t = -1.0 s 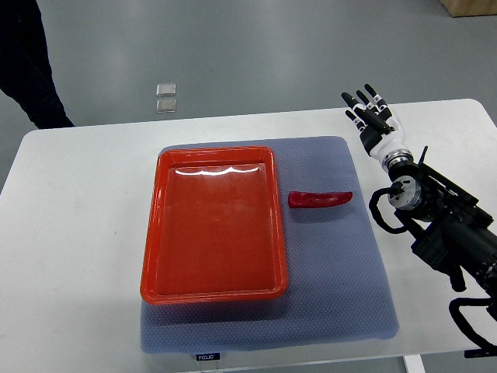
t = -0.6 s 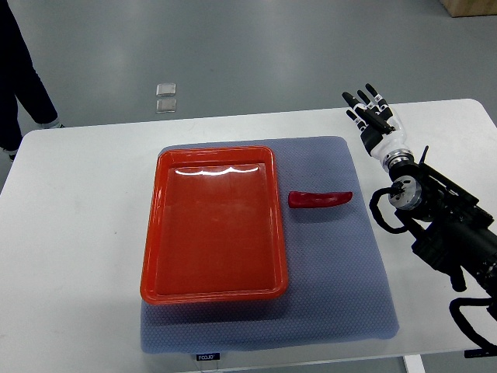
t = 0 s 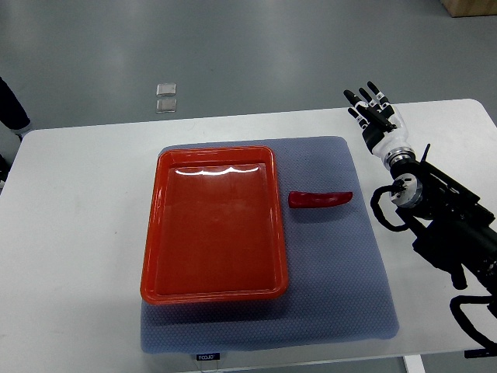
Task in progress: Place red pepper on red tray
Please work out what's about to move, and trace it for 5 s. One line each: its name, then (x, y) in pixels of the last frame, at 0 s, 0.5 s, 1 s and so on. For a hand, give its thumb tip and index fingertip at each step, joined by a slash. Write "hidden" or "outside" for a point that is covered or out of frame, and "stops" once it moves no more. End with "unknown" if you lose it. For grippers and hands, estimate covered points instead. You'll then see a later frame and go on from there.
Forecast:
red pepper: (319, 200) (319, 200) (319, 200) (319, 200) (319, 200) (319, 200) (319, 200) (318, 199) (297, 176) (263, 164) (221, 188)
black and white robot hand: (358, 107)/(369, 83) (362, 104)/(373, 80) (342, 118)/(353, 76) (338, 150)/(335, 108) (336, 185)/(316, 145) (334, 216)/(300, 180) (324, 214)/(298, 191) (321, 210)/(303, 193) (300, 186)/(283, 169) (266, 174)/(250, 156) (226, 196)/(204, 175)

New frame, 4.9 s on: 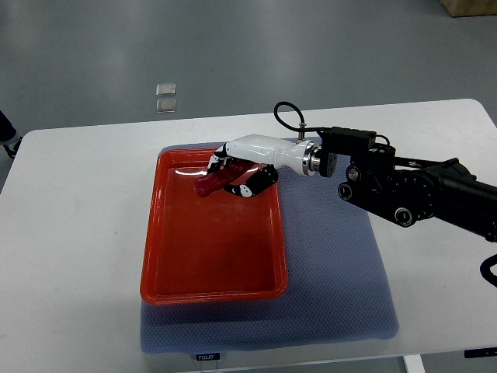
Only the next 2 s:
red pepper: (222, 178) (220, 213) (224, 219) stops
black and white robot hand: (225, 187)/(208, 170) (228, 218)/(193, 186) (237, 201)/(206, 158) (278, 124)/(275, 69) (348, 99)/(350, 58)

